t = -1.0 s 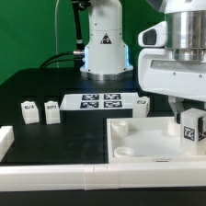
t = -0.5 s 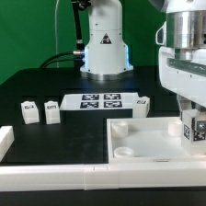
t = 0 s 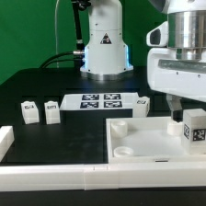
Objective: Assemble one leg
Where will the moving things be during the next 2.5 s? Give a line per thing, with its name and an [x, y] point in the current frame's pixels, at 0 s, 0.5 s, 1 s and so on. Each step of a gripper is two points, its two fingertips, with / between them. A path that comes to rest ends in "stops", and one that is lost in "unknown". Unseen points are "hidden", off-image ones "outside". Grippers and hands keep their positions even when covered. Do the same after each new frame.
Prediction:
white square tabletop: [153, 141] [153, 141] [153, 141] [153, 141] [150, 139] [142, 136]
white table leg with tags: [195, 133] [195, 133] [195, 133] [195, 132] [187, 132] [168, 131]
gripper: [181, 122]/outside [175, 125]/outside [176, 126]/outside [187, 125]/[204, 125] [172, 123]/[190, 127] [154, 119]/[168, 126]

